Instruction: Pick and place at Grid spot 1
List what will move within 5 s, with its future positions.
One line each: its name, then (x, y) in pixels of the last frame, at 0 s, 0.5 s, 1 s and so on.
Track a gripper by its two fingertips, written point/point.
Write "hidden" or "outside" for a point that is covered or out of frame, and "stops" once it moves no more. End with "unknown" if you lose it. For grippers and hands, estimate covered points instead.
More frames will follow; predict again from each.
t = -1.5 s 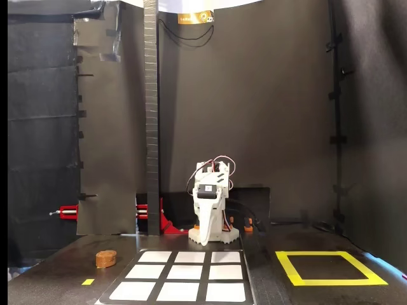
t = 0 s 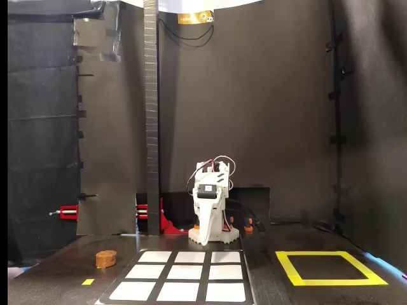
brown round game piece: (106, 259) (106, 259) (106, 259) (106, 259) (106, 259) (106, 259) (106, 259) (106, 246) (106, 230) (115, 218) (163, 219)
white robot gripper: (204, 244)/(204, 245) (193, 229)/(193, 230) (182, 214)/(181, 215) (150, 212)/(151, 213) (105, 219)/(107, 219) (94, 235)/(110, 234) (91, 255)/(125, 251) (92, 247)/(125, 244) (94, 233)/(121, 232) (106, 221)/(127, 223) (155, 223)/(173, 227)

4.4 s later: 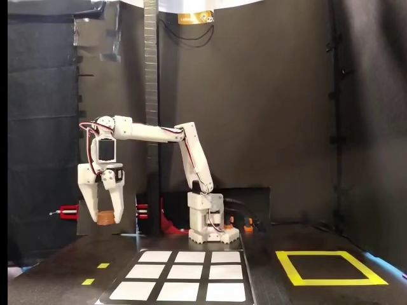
brown round game piece: (106, 217) (154, 219) (188, 217) (209, 227) (227, 276) (232, 286) stops
white robot gripper: (96, 221)/(118, 222) (146, 222)/(164, 226) (188, 223)/(187, 226) (209, 231)/(209, 237) (226, 281)/(229, 289) (230, 291)/(235, 303) (217, 238)/(219, 246) (191, 226)/(190, 229) (188, 212)/(188, 213) (200, 216)/(200, 217) (209, 239)/(209, 241)

